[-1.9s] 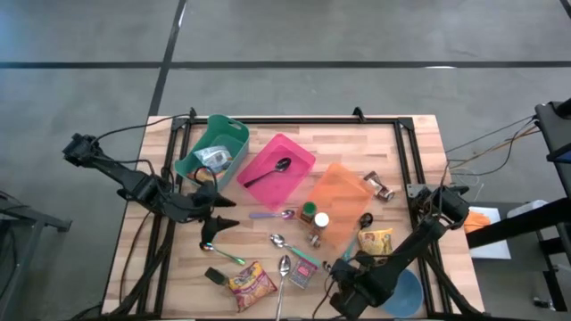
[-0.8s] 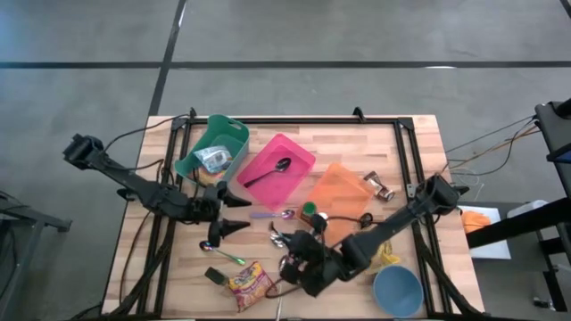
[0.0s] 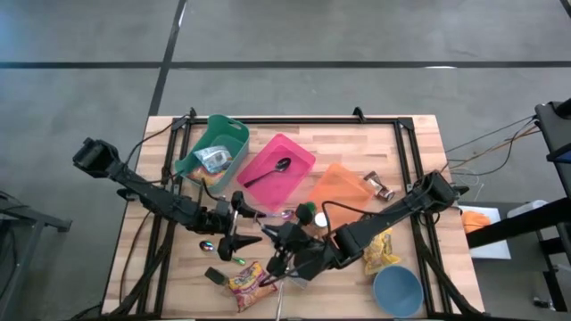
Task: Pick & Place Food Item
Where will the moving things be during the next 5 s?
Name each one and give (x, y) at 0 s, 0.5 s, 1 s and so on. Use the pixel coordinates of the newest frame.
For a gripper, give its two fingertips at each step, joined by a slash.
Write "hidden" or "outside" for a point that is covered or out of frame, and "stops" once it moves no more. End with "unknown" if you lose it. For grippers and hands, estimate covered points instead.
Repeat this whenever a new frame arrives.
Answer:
spoon with light blue handle: (264, 229) (260, 235) (261, 235) (262, 235) (256, 193) (259, 164) (266, 159) (273, 162) (276, 166) (272, 169) (269, 171)
robot's left gripper: (266, 218)/(262, 240) (265, 225)/(262, 239) (264, 231)/(263, 232) (263, 230)/(263, 231) (264, 193)/(265, 193) (258, 154)/(259, 155) (268, 158)/(269, 159) (274, 164)/(275, 165) (278, 164)/(278, 164) (274, 166)/(274, 166) (271, 169)/(271, 169)
robot's right gripper: (264, 227)/(264, 226) (258, 234)/(259, 233) (259, 233)/(259, 232) (255, 245)/(259, 232) (277, 237)/(286, 225) (284, 235)/(294, 223) (285, 233)/(294, 220) (312, 199)/(322, 186) (315, 192)/(324, 178) (316, 183)/(324, 169) (316, 183)/(324, 169)

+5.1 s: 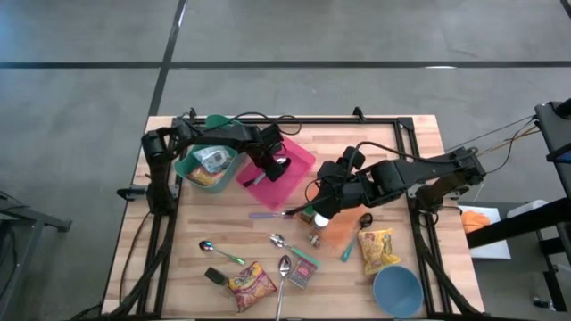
robot's left gripper: (271, 169)/(271, 169) (271, 171)/(271, 171) (269, 174)/(269, 174) (268, 172)/(271, 176) (263, 166)/(268, 173) (267, 182)/(268, 193) (249, 200)/(250, 213) (224, 232)/(222, 244) (216, 256)/(212, 270) (211, 263)/(207, 277) (213, 264)/(209, 277)
robot's right gripper: (316, 183)/(324, 169) (320, 186)/(328, 174) (320, 191)/(329, 179) (321, 192)/(329, 179) (322, 195)/(330, 183) (325, 206)/(332, 193) (337, 214)/(346, 202) (335, 221)/(343, 210) stops

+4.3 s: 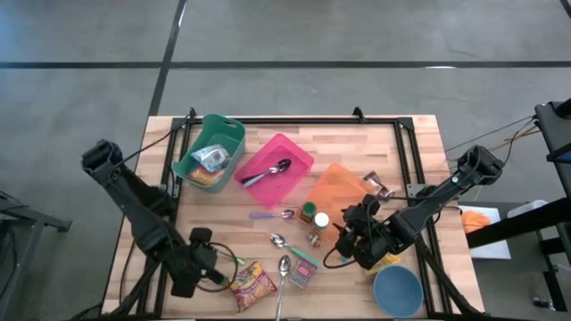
dark spice jar: (217, 276) (217, 276) (217, 276) (217, 276) (214, 272) (248, 241) (271, 238) (274, 239) stops
robot's left gripper: (210, 262)/(206, 276) (213, 264)/(208, 277) (216, 265)/(211, 278) (215, 268)/(212, 275) (213, 264)/(210, 272) (240, 235)/(239, 243) (261, 229)/(261, 237) (263, 232)/(263, 240) stops
robot's right gripper: (333, 223)/(341, 211) (333, 223)/(341, 211) (334, 224)/(341, 212) (333, 225)/(341, 213) (326, 229)/(333, 217) (311, 236)/(316, 221) (290, 238)/(295, 223) (280, 246)/(285, 230) (278, 249)/(282, 233) (275, 244)/(279, 228) (272, 243)/(275, 229)

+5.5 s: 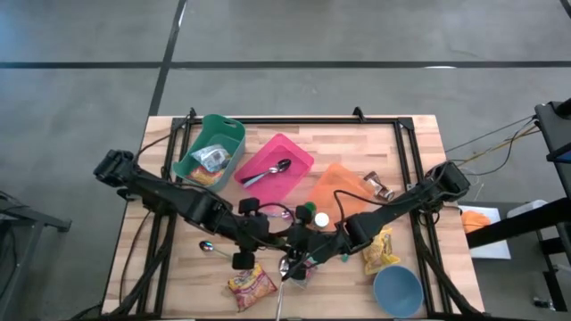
dark spice jar: (275, 240) (270, 236) (281, 234) (290, 230) (289, 234) (287, 240) (286, 242) (289, 243) (291, 237) (292, 231) (293, 226)
robot's left gripper: (265, 236)/(264, 246) (259, 230)/(257, 253) (266, 225)/(266, 251) (282, 221)/(279, 246) (285, 227)/(278, 252) (290, 228)/(284, 253) (288, 238)/(283, 251) (287, 240)/(284, 249) (285, 237)/(283, 245) (285, 231)/(284, 238) (285, 225)/(284, 233)
robot's right gripper: (272, 242)/(273, 234) (271, 242)/(272, 235) (284, 241)/(285, 233) (294, 234)/(296, 226) (294, 235)/(295, 227) (291, 246)/(291, 238) (291, 249)/(291, 241) (291, 254)/(291, 237) (296, 248)/(297, 232) (296, 239)/(297, 223) (293, 234)/(294, 218)

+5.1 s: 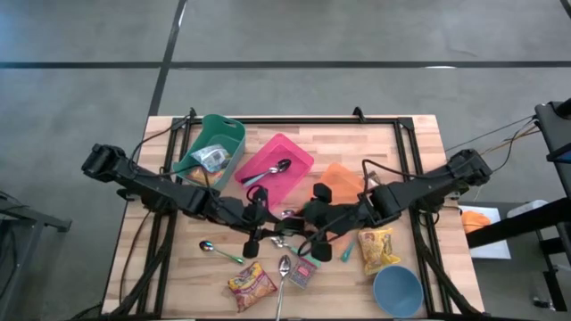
dark spice jar: (293, 226) (293, 225) (299, 219) (318, 202) (331, 191) (337, 188) (342, 185) (337, 189) (329, 200) (325, 205) (325, 206)
robot's left gripper: (285, 225)/(284, 233) (285, 224)/(284, 232) (285, 222)/(283, 234) (284, 216)/(281, 240) (278, 214)/(277, 238) stops
robot's right gripper: (293, 232)/(294, 217) (287, 228)/(288, 219) (291, 226)/(292, 218) (317, 202)/(319, 195) (337, 190)/(341, 184) (344, 188)/(348, 184) (340, 187)/(344, 182) (333, 190)/(337, 186) (322, 202)/(326, 197) stops

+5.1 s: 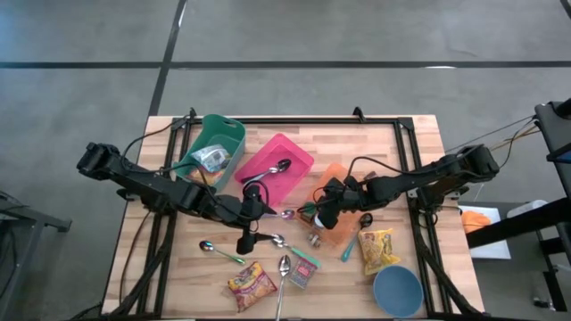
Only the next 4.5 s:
robot's left gripper: (276, 214)/(275, 237) (276, 214)/(274, 237) (275, 213)/(274, 237) (268, 212)/(267, 235) (253, 206)/(253, 229) (252, 204)/(252, 227) (250, 202)/(252, 223) (254, 200)/(258, 221) (257, 235)/(256, 255) (252, 251)/(256, 268)
robot's right gripper: (321, 206)/(327, 198) (320, 206)/(327, 198) (320, 204)/(327, 195) (344, 186)/(352, 178) (370, 199)/(379, 192) (380, 205)/(389, 198) (363, 215)/(371, 207) (356, 212)/(364, 204) (348, 214)/(355, 204) (347, 214)/(353, 204)

